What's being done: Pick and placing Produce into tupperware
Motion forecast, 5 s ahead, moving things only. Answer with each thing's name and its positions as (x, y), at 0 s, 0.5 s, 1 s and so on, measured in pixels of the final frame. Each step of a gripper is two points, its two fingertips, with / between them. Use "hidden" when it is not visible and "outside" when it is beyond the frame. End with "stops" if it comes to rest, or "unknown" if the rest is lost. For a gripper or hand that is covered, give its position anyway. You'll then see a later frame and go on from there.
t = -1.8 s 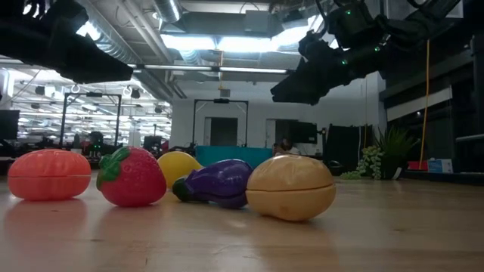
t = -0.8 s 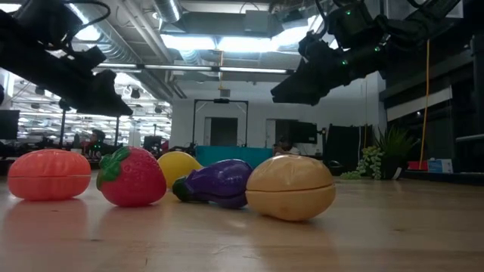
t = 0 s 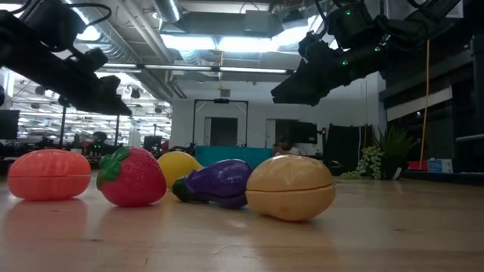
robot's left gripper: (120, 114)/(130, 115) (128, 102)/(140, 100) (122, 116)/(136, 114) (119, 134)/(136, 133) (109, 148)/(128, 147) (119, 154)/(138, 152) (115, 158)/(134, 157) (117, 162)/(136, 161) (116, 162)/(135, 161) (113, 171)/(132, 171) (119, 169)/(138, 167)
robot's right gripper: (271, 94)/(273, 101) (271, 94)/(272, 101) (275, 102)/(276, 108) (275, 103)/(276, 108) (276, 103)/(276, 108) (277, 106)/(277, 111) (283, 115)/(282, 119) stops

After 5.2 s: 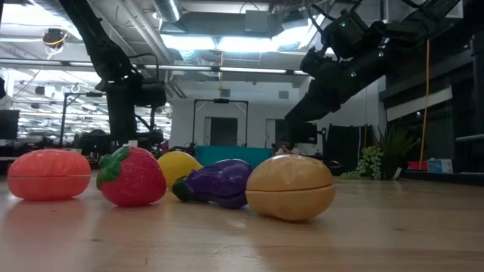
small red toy fruit: hidden hidden hidden hidden (157, 149) (158, 97) (143, 76) (148, 74) (158, 79) (175, 88) (194, 97)
robot's left gripper: (117, 169)/(136, 168) (114, 170)/(130, 170) (115, 170)/(126, 171) (133, 172)/(143, 172) (154, 154)/(163, 151) (167, 103)/(173, 97) (147, 84)/(151, 78) (156, 80)/(156, 71) (163, 74)/(163, 64) (175, 96)/(180, 90) (198, 104)/(205, 101)

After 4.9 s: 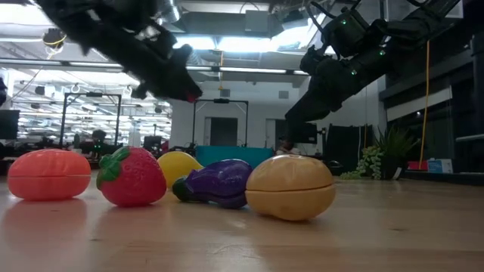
small red toy fruit: (191, 95) (207, 102) (222, 109) (232, 113) (235, 115) (238, 109) (245, 108) (249, 125) (250, 134) (252, 141) (252, 147)
robot's left gripper: (193, 99)/(200, 96) (213, 105)/(220, 103) (221, 120)/(227, 119) (233, 116)/(238, 114) (236, 121)/(241, 119) (241, 113)/(246, 110) (244, 115)/(249, 112) (249, 133)/(254, 131) (254, 136)/(259, 133) (254, 142)/(259, 139) (253, 159)/(258, 157)
robot's right gripper: (285, 118)/(285, 123) (289, 123)/(288, 127) (289, 123)/(288, 127) (290, 125)/(289, 129) (291, 126)/(290, 130) stops

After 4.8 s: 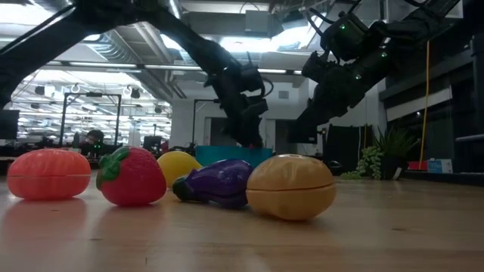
robot's left gripper: (254, 151)/(259, 149) (254, 160)/(259, 158) (250, 155)/(258, 151) (251, 92)/(257, 87) (242, 61)/(246, 54) (199, 56)/(196, 45) (168, 91)/(158, 80) (162, 99)/(151, 87) (166, 102)/(161, 95) (169, 96)/(162, 89) (170, 96)/(162, 85)
robot's right gripper: (293, 128)/(291, 131) (293, 128)/(291, 131) (293, 128)/(291, 131) (291, 125)/(289, 129) (286, 119)/(284, 122) (284, 116)/(283, 121) (283, 109)/(281, 116) stops

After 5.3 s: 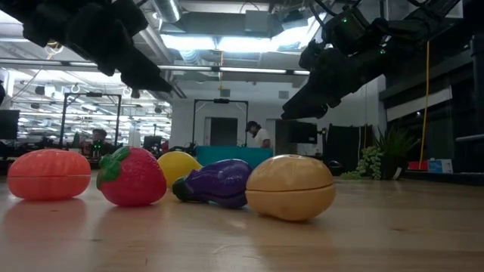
robot's left gripper: (172, 90)/(160, 75) (195, 100)/(187, 88) (234, 42)/(223, 22) (224, 80)/(214, 68) (207, 117)/(195, 112) (197, 126)/(184, 121) (190, 154)/(176, 160) (183, 167)/(170, 176) (182, 180)/(170, 191) (185, 182)/(178, 190) (190, 181)/(185, 188)
robot's right gripper: (283, 110)/(282, 118) (283, 110)/(282, 118) (285, 108)/(282, 117) (287, 111)/(283, 118) (291, 117)/(287, 124) stops

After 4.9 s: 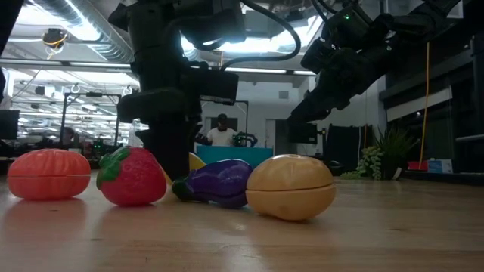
yellow toy lemon half: (183, 168) (174, 136) (160, 90) (157, 67) (169, 66) (175, 66) (185, 73) (196, 82) (210, 87) (221, 97) (226, 109)
robot's left gripper: (191, 181)/(186, 188) (179, 165)/(170, 172) (170, 87)/(166, 89) (164, 86)/(161, 84) (183, 81)/(180, 77) (193, 76)/(188, 69) (195, 67)/(186, 58) (198, 88)/(199, 83) (218, 92)/(222, 90) (231, 106)/(236, 105) (232, 118)/(235, 117)

